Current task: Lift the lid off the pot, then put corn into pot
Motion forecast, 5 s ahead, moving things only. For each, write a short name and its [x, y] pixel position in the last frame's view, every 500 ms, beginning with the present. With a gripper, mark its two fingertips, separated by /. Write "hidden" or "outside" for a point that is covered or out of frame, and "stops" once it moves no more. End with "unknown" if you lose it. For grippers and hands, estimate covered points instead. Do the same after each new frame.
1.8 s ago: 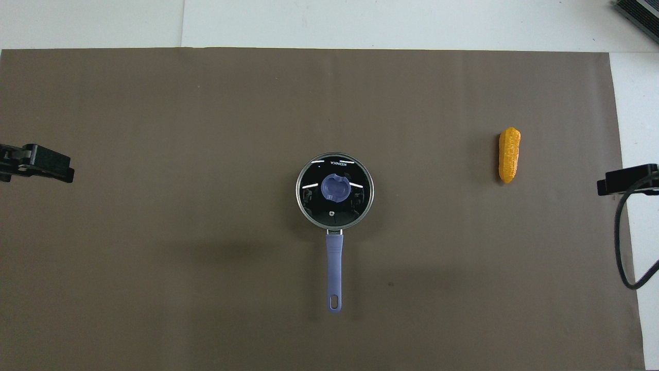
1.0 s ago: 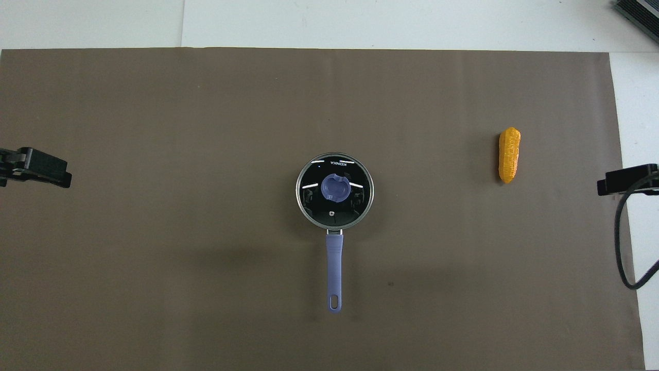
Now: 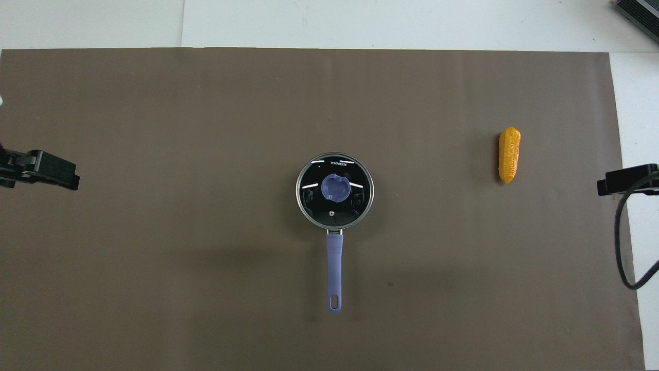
robot's left gripper: [76, 183]/[16, 181] [135, 184]/[80, 179] [192, 185]/[140, 179] [248, 185]/[199, 182] [315, 185]/[270, 188] [345, 181]/[303, 187] [354, 172]/[313, 179] [355, 179]/[315, 186] stops
robot's right gripper: outside/[603, 188] outside/[603, 188] outside/[603, 188] outside/[605, 192] [624, 167]/[571, 166] [577, 141]/[532, 140] [554, 134]/[515, 132] [530, 138]/[495, 136] [523, 141]/[489, 139] [513, 144]/[495, 143] [523, 143]/[507, 142]

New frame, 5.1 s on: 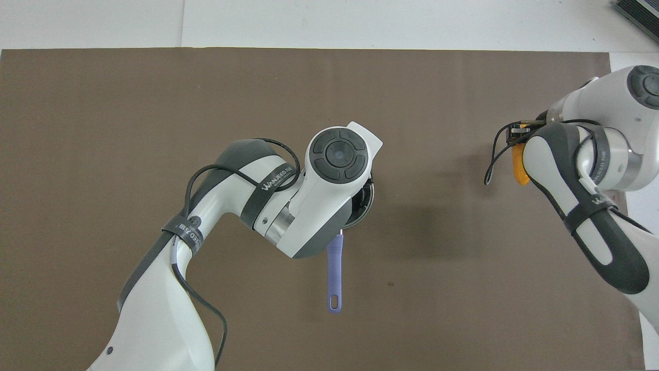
glass lid with blue knob: [335, 191] [337, 189] [338, 187] [323, 179] [268, 159] [196, 151] [128, 161] [99, 183] [98, 206] [101, 221] [107, 221]
yellow corn cob: [523, 157] [552, 166] [552, 166] [554, 166] [500, 169] [419, 180] [351, 188] [333, 191] stops
robot's left gripper: [351, 183]/[318, 188] [351, 185]/[323, 189] [352, 183]/[324, 187] [340, 174]/[310, 179] [280, 150]/[249, 153] [200, 136]/[168, 138] [135, 155]/[103, 153] [101, 178]/[71, 175] [96, 210]/[67, 207] [105, 218]/[78, 218] [110, 215]/[75, 216]
robot's right gripper: [526, 143]/[509, 142] [554, 146]/[535, 146] [553, 148]/[534, 148] [557, 144]/[537, 144] [507, 145]/[487, 146] [413, 165]/[393, 165] [360, 173]/[342, 173] [342, 178]/[325, 178] stops

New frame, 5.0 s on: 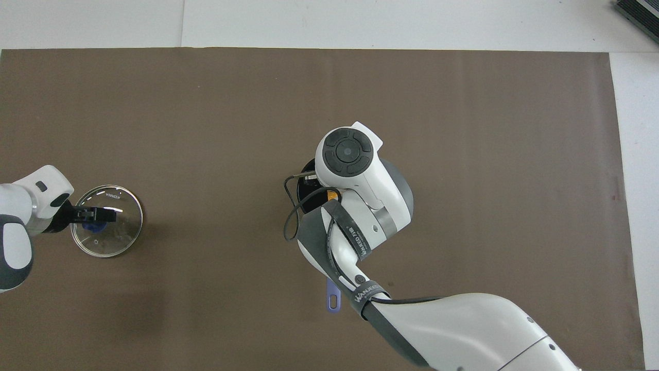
robot's left gripper: [110, 215]/[76, 216] [95, 200]/[55, 200] [109, 177]/[65, 175] [162, 172]/[117, 170] [132, 171]/[81, 168] [111, 179]/[58, 178] [105, 185]/[51, 181] [90, 181]/[33, 175] [88, 183]/[31, 176] [88, 188]/[30, 182] [81, 196]/[23, 190]
robot's right gripper: [343, 178]/[326, 179] [343, 181]/[326, 183] [353, 176]/[315, 179] [404, 161]/[360, 158] [473, 164]/[422, 160] [547, 190]/[492, 190] [587, 207]/[533, 206] [620, 185]/[566, 184] outside/[600, 177] outside/[609, 183] outside/[606, 185]

